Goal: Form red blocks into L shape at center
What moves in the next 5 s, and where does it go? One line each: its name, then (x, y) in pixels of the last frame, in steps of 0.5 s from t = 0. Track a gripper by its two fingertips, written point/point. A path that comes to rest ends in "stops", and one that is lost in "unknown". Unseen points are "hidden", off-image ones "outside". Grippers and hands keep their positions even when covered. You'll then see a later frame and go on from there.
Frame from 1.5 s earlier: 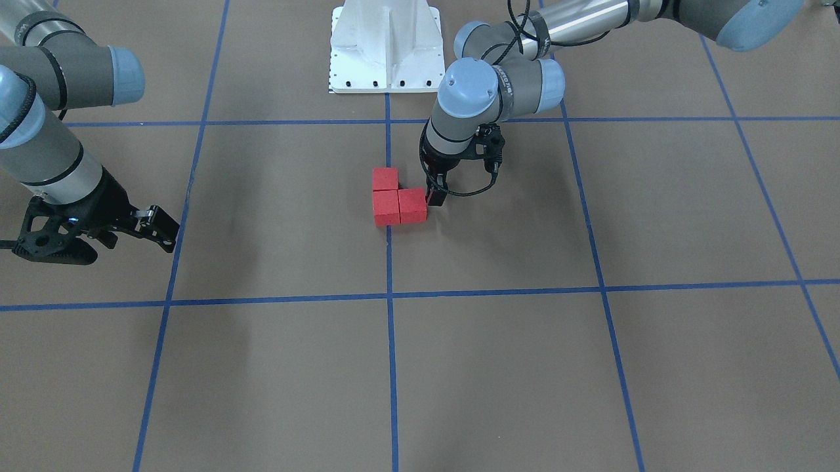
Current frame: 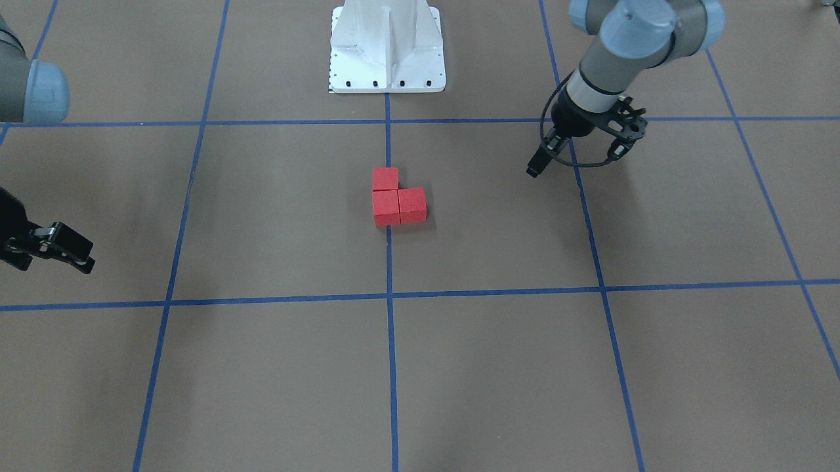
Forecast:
robot's left gripper: (553, 147)/(531, 175) (710, 160)/(672, 172) outside/(809, 179) outside outside outside outside stops
robot's right gripper: (89, 268)/(30, 265) outside outside outside outside outside outside outside outside outside outside

